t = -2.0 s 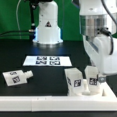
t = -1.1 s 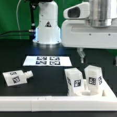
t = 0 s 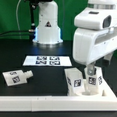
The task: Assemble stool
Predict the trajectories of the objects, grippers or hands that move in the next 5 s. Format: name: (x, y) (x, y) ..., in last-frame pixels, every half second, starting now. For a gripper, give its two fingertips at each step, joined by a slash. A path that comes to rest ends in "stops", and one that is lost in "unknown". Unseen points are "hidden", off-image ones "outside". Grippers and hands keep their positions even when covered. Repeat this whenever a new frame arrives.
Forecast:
white stool leg: (94, 79) (93, 79) (95, 79) (97, 79) (98, 80) (100, 82) stops
white stool leg: (75, 81) (74, 81) (73, 81) (74, 80) (73, 80) stops
gripper: (93, 73)/(104, 65) (91, 78)/(102, 72) (92, 76)/(103, 74) (91, 75)/(104, 76) (91, 75)/(100, 78) (96, 74)/(98, 79) (97, 74)/(97, 81) (90, 69)/(107, 74) (92, 69)/outside (94, 72)/(116, 69) (96, 74)/(109, 68)

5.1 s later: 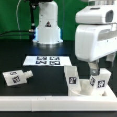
white stool leg: (99, 82) (96, 82) (95, 82) (95, 82) (95, 82) (96, 82) (96, 81) (93, 82) (88, 83) (80, 82) (75, 82)
white stool leg: (73, 80) (70, 79) (69, 79) (69, 79) (70, 79) (70, 79) (71, 75) (73, 74) (76, 74) (80, 74) (84, 75)
round white stool seat: (85, 91) (83, 91) (82, 91) (82, 91) (82, 91) (82, 90) (83, 89) (85, 90) (86, 91) stops
gripper: (96, 74)/(108, 68) (108, 75)/(104, 68) (107, 69)/(104, 62) (95, 75)/(94, 66) (95, 82)/(94, 72) (94, 80)/(94, 75) (90, 78)/(98, 76) (86, 79)/(97, 78) (81, 78)/(94, 80) (77, 77)/(88, 81) (74, 76)/(79, 80)

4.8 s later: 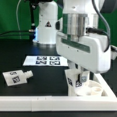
white stool leg: (83, 75) (85, 75) (86, 74) (87, 74) stops
gripper: (74, 76)/(81, 81) (74, 75)/(77, 79) (64, 59)/(73, 64) (63, 59)/(73, 65) (41, 58)/(52, 62) (30, 61)/(39, 65) (20, 65)/(27, 70) (19, 64)/(25, 69) (19, 66)/(26, 71) (11, 66)/(16, 71) (6, 70)/(10, 76)

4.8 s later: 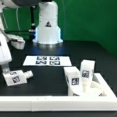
white stool leg: (17, 78) (17, 78) (18, 77) (20, 68) (24, 68) (26, 68) (26, 68) (26, 68) (27, 68) (29, 69) (39, 55)
gripper: (2, 66)/(6, 72) (14, 75)/(19, 82) (17, 76)/(21, 81) (19, 68)/(27, 69) (21, 69)/(30, 68) (23, 69)/(31, 68) (14, 65)/(32, 64) (18, 67)/(35, 66) (20, 68)/(37, 69) (24, 69)/(32, 69) (29, 49)/(39, 49)

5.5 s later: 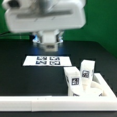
white stool leg: (50, 41) (51, 39) (80, 40) (97, 51) (104, 61) (100, 69) (100, 74) (99, 76) (99, 77) stops
gripper: (45, 42)/(56, 41) (45, 40)/(57, 39) (73, 39)/(86, 38) (96, 48)/(109, 47) (100, 56)/(112, 56) (93, 67)/(104, 67) (94, 72)/(105, 72) (93, 76)/(105, 76) (89, 75)/(108, 76) (88, 72)/(112, 72) (88, 73)/(112, 73)

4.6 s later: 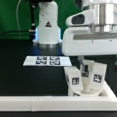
white stool leg: (74, 80) (75, 81) (75, 81) stops
white stool leg: (87, 74) (86, 74) (86, 74) (85, 74) (84, 74) (84, 74) (84, 74) (84, 74) (84, 74) (84, 74) (85, 74)
white stool leg: (98, 78) (99, 78) (99, 78) (101, 79) (102, 79) stops
gripper: (89, 71)/(113, 71) (89, 72)/(113, 74) (93, 72)/(109, 74) (98, 72)/(106, 75) (101, 72)/(104, 76) (97, 66)/(116, 70) (95, 65)/outside (92, 66)/(115, 64) (101, 68)/(110, 63) (104, 77)/(105, 71) (102, 75)/(105, 72)

